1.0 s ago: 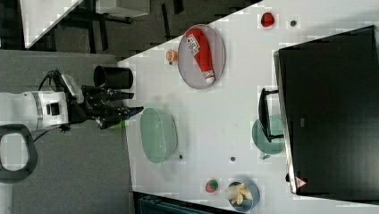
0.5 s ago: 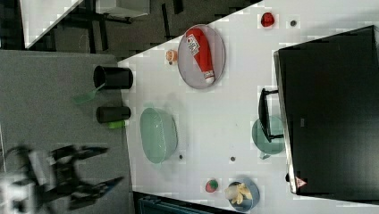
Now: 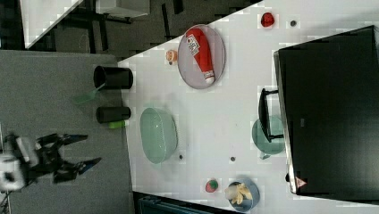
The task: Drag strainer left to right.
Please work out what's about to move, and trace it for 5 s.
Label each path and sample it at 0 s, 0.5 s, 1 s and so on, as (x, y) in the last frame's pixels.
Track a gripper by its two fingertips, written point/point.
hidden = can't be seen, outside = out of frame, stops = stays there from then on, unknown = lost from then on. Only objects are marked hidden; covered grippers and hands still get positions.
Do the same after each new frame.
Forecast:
green strainer: (159, 135) (159, 135) (159, 134) (160, 133) (160, 132) (163, 131) (171, 130) (179, 130) (187, 129) (197, 129) (207, 129)
robot gripper: (101, 158)/(88, 137) (121, 160)/(114, 139) (138, 159)/(136, 137) (153, 153)/(150, 131) (167, 147)/(165, 124) (180, 143)/(178, 119) (188, 142)/(186, 118) (197, 141)/(194, 116) (206, 141)/(204, 114) (217, 140)/(215, 113) (228, 140)/(226, 111)

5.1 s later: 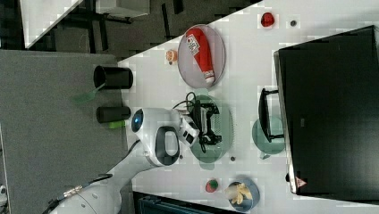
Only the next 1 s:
green strainer: (210, 129) (218, 128) (225, 126)
robot gripper: (231, 140)/(229, 111) (237, 140)/(234, 113) (242, 141)/(240, 115)

